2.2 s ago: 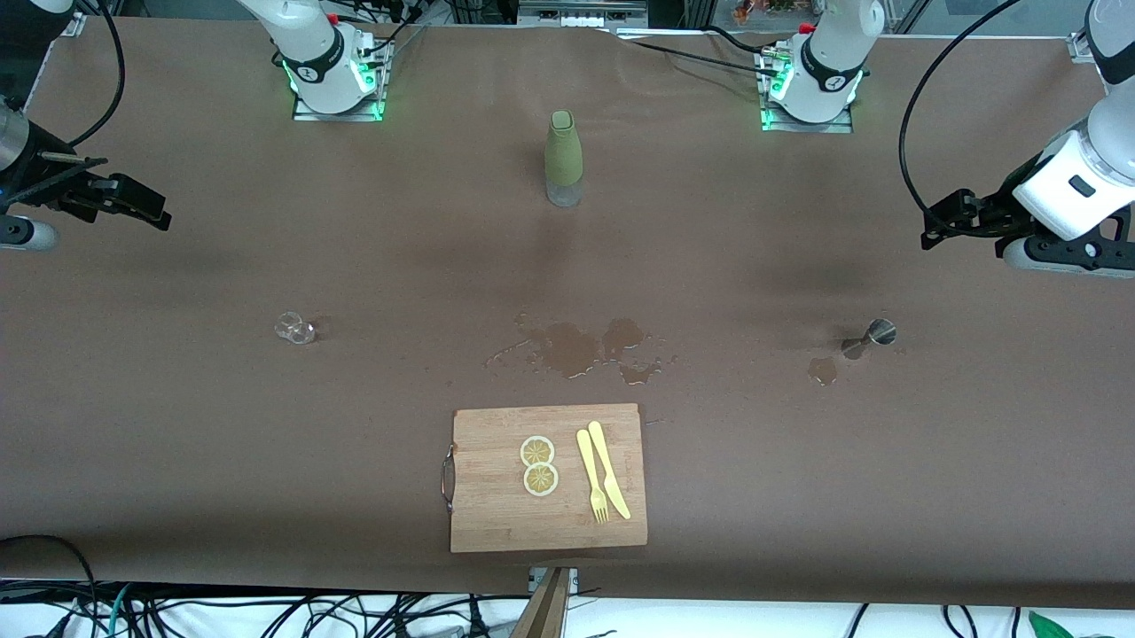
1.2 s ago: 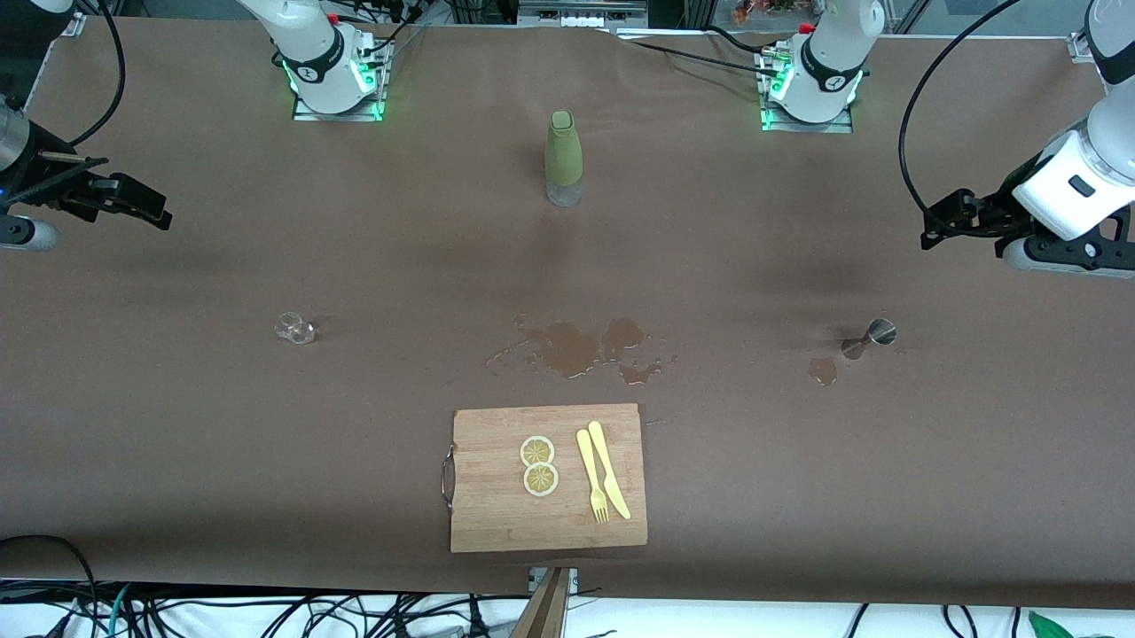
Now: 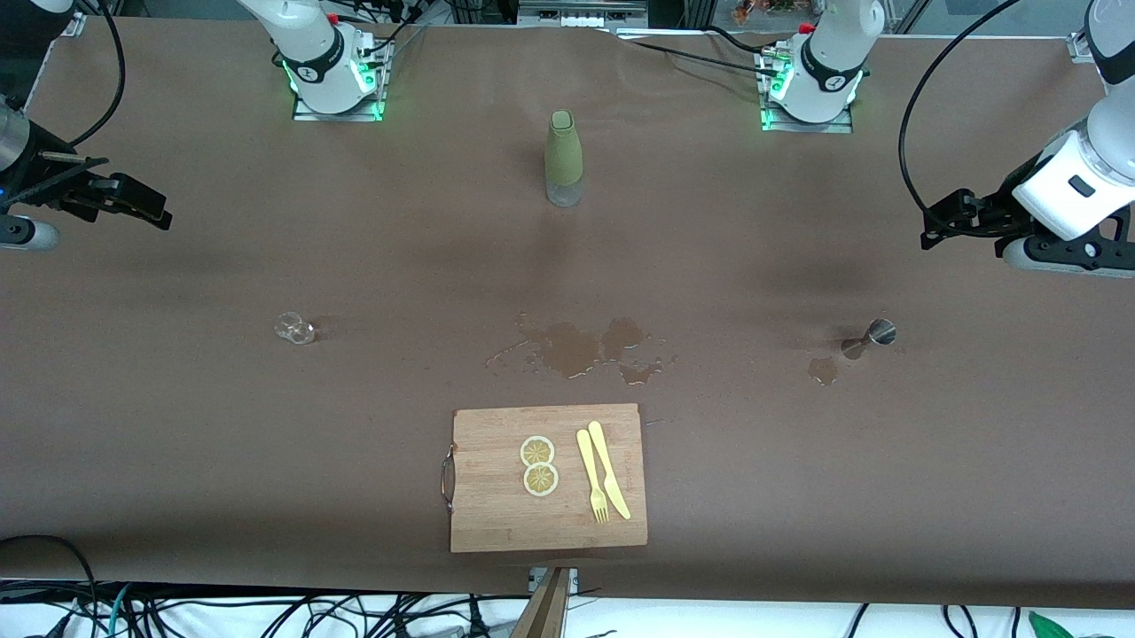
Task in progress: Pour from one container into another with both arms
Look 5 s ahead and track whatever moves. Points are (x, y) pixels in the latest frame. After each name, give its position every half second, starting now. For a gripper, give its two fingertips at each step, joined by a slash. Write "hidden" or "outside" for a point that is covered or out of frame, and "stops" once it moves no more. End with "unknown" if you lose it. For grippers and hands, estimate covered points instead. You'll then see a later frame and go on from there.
robot's left gripper: (925, 242)/(993, 249) (929, 238)/(997, 243) (934, 234)/(1001, 239) (961, 243)/(1029, 251) (1013, 272)/(1073, 292) (1009, 284)/(1052, 319) (985, 298)/(1013, 344) (953, 309)/(974, 359) (916, 323)/(937, 370) (887, 317)/(903, 362) (854, 328)/(871, 372)
robot's right gripper: (97, 216)/(165, 224) (97, 216)/(165, 224) (97, 216)/(165, 224) (114, 223)/(182, 221) (137, 256)/(190, 220) (174, 280)/(206, 236) (214, 311)/(230, 265) (238, 332)/(241, 283) (267, 342)/(266, 295) (283, 344)/(280, 300) (294, 348)/(291, 304)

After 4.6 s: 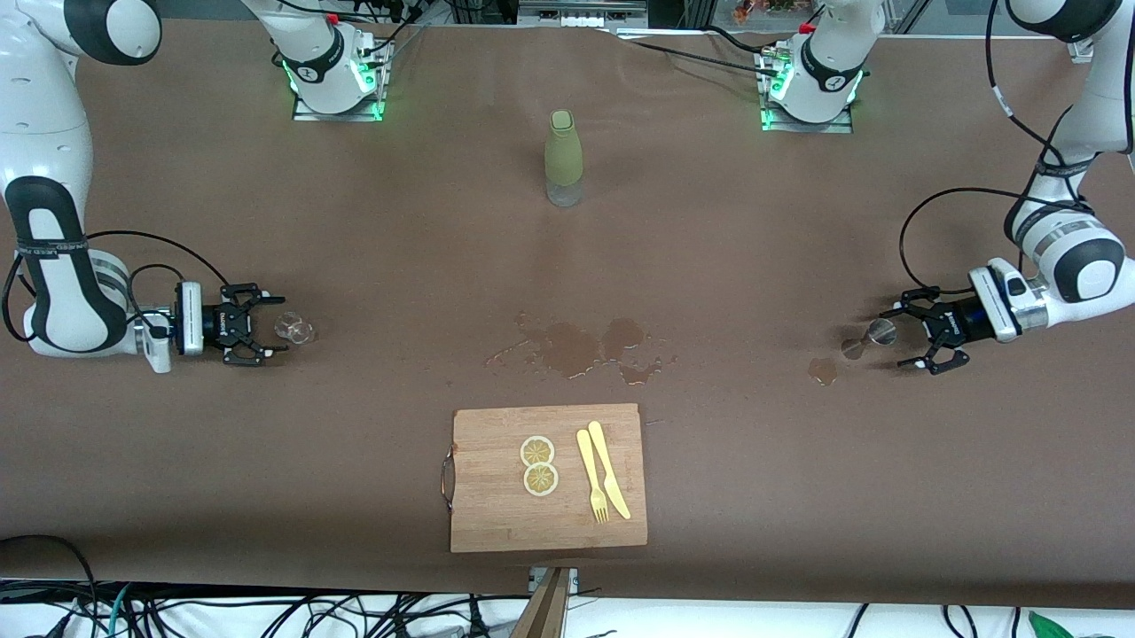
small clear glass: (296, 328) (296, 328) (296, 328) (312, 335) (330, 342) (361, 345) (405, 346) (449, 355) (487, 360) (524, 362) (553, 352)
metal jigger: (869, 339) (869, 339) (869, 339) (866, 339) (862, 339) (859, 338) (856, 336) (814, 342) (750, 342) (688, 336) (640, 329)
robot's left gripper: (879, 321)/(896, 365) (851, 328)/(867, 372) (846, 331)/(861, 371) (840, 336)/(851, 366) (840, 347)/(843, 357) (840, 350)/(841, 354) (835, 345)/(836, 349) (789, 347)/(790, 352) (728, 353)/(729, 357) (665, 334)/(665, 338) (614, 323)/(614, 327)
robot's right gripper: (286, 345)/(284, 301) (296, 349)/(293, 305) (301, 343)/(299, 315) (301, 349)/(299, 326) (325, 356)/(321, 331) (366, 346)/(362, 322) (410, 353)/(407, 328) (454, 361)/(453, 337) (494, 366)/(496, 342) (529, 369)/(534, 346) (558, 360)/(567, 338)

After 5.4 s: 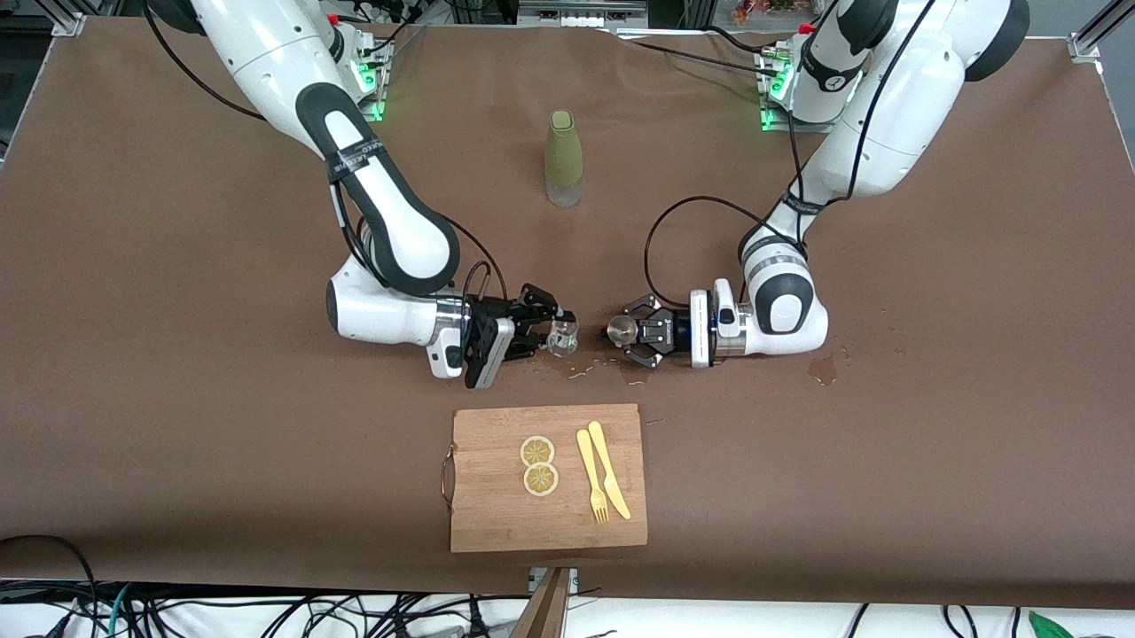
small clear glass: (562, 337) (572, 315) (574, 307) (567, 311) (551, 307) hidden hidden hidden hidden hidden hidden
metal jigger: (619, 333) (616, 350) (602, 361) (588, 357) (583, 352) (578, 349) (574, 346) stops
robot's left gripper: (599, 331)/(599, 336) (599, 353)/(599, 357) (583, 363)/(584, 368) (572, 360)/(572, 365) (566, 358)/(566, 362) (566, 357)/(566, 361) (557, 352)/(557, 356) stops
robot's right gripper: (561, 340)/(572, 320) (567, 318)/(581, 300) (568, 307)/(585, 291) (562, 309)/(580, 295) (543, 305)/(561, 289) (524, 310)/(541, 292) (530, 312)/(547, 292) (518, 326)/(534, 305) (516, 335)/(531, 313) (505, 341)/(520, 319) (502, 345)/(517, 322)

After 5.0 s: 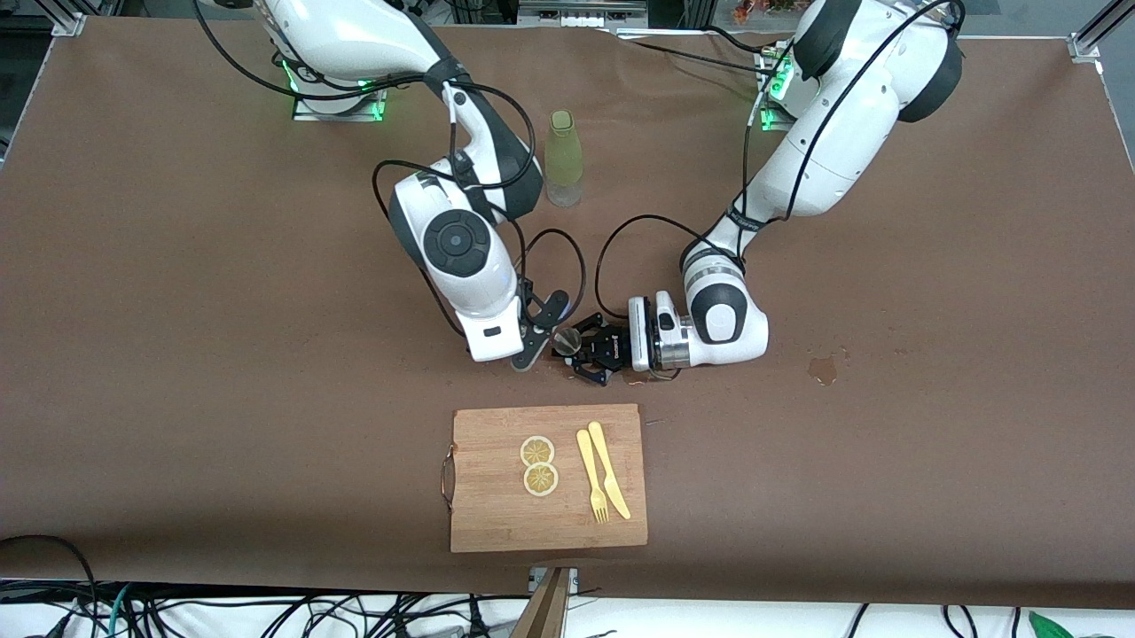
robot's right gripper: (501, 346)/(516, 323) (521, 337)/(534, 315) (524, 336)/(535, 313) (519, 344)/(528, 320) (518, 345)/(526, 321) (520, 350)/(526, 326) (523, 352)/(526, 328) (523, 355)/(524, 331) (530, 353)/(532, 329) (525, 358)/(529, 333) (493, 371)/(499, 345)

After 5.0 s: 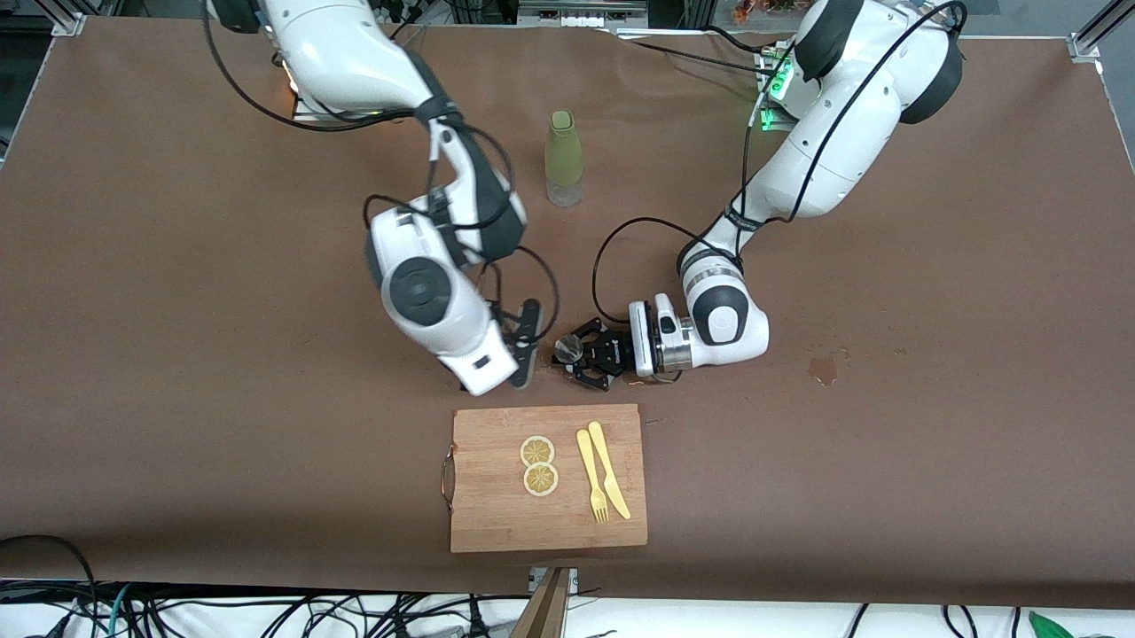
metal jigger: (567, 351) (638, 361) (708, 371) (778, 381) (839, 368) (885, 356) (877, 349) (869, 341) stops
robot's left gripper: (551, 360)/(551, 364) (594, 394)/(595, 398) (677, 404)/(678, 409) (754, 385)/(754, 389) (828, 371)/(829, 375) (856, 358)/(857, 363) (840, 347)/(841, 351) (838, 344)/(839, 348) (835, 341)/(836, 348) (837, 326)/(843, 363) (855, 317)/(862, 363)
robot's right gripper: (489, 372)/(495, 346) (424, 380)/(432, 353) (354, 376)/(359, 351) (293, 356)/(296, 331) (288, 352)/(290, 328) (298, 348)/(299, 325) (298, 353)/(299, 316) (258, 349)/(259, 303) (205, 342)/(216, 293) (178, 313)/(211, 269) (163, 278)/(221, 252)

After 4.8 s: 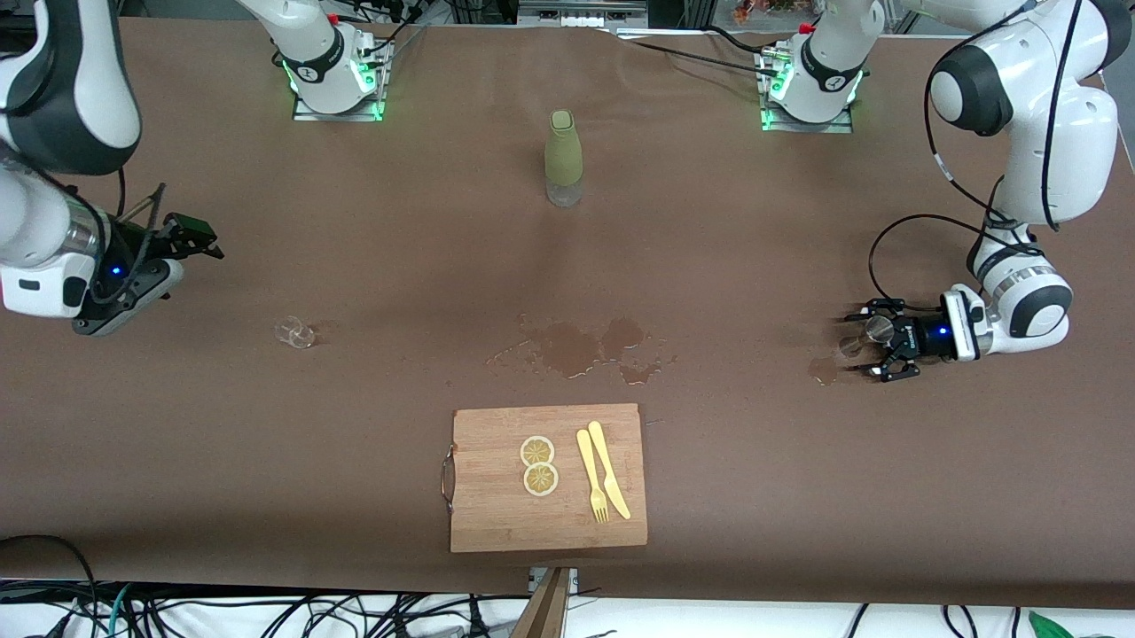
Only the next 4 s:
robot's left gripper: (846, 322)/(855, 367) (881, 310)/(887, 357) (916, 307)/(922, 356) (985, 302)/(1000, 353) (1021, 312)/(1056, 351) (1004, 301)/(1056, 317) (1013, 260)/(1078, 257) (994, 227)/(1061, 225) (963, 218)/(1033, 216)
robot's right gripper: (166, 292)/(216, 255) (155, 252)/(218, 241) (81, 208)/(151, 209) (62, 204)/(134, 213) (78, 221)/(147, 229) (82, 222)/(150, 230) (81, 226)/(150, 232) stops

